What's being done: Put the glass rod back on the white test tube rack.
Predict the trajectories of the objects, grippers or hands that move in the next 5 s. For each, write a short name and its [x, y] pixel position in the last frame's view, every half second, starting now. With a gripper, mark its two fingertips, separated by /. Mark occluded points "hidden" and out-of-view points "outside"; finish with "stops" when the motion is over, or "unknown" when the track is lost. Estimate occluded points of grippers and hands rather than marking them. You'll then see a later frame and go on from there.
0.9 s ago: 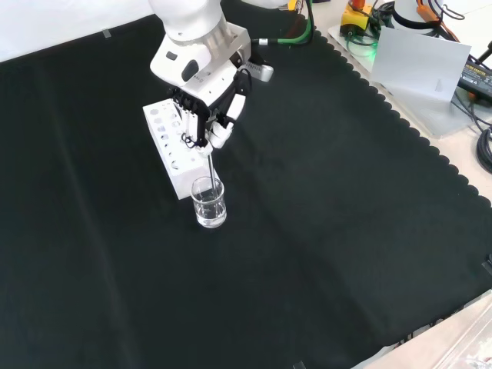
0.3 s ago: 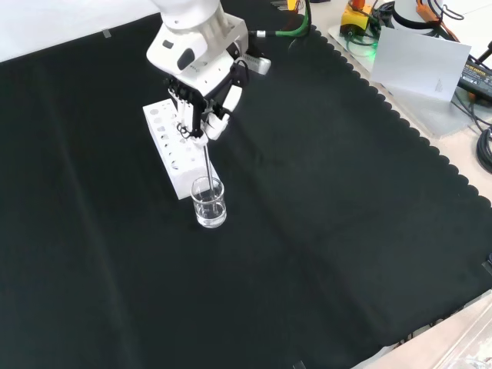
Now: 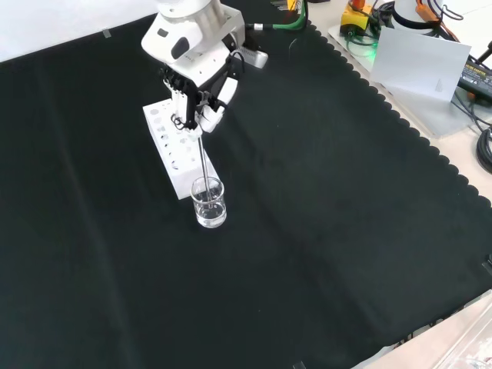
glass rod: [204, 161] [196, 143] [193, 122] [193, 107] [191, 98] [189, 95] [187, 99] [185, 105] [183, 112] [183, 118] [183, 126]
white and black robot gripper: [194, 136]/[205, 129] [186, 114]/[197, 108] [184, 92]/[196, 86] [185, 76]/[197, 70] [181, 68]/[194, 62] [180, 66]/[192, 60] [177, 70]/[189, 64] [174, 77]/[186, 71] [172, 84]/[183, 78] [172, 91]/[183, 85] [171, 100]/[182, 94]

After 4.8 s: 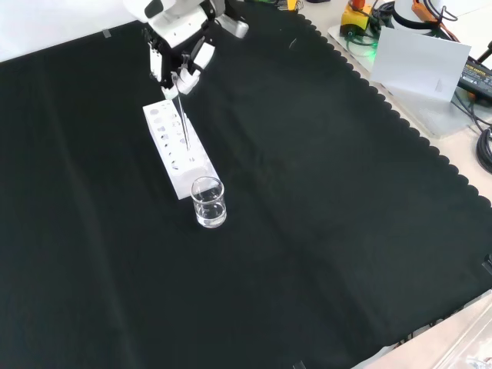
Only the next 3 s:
glass rod: [183, 123] [183, 132] [184, 139] [185, 142] stops
white and black robot gripper: [171, 96]/[182, 91] [171, 108]/[182, 103] [171, 118]/[182, 113] [171, 120]/[184, 115] [167, 114]/[187, 109] [164, 109]/[189, 103] [161, 105]/[191, 99]

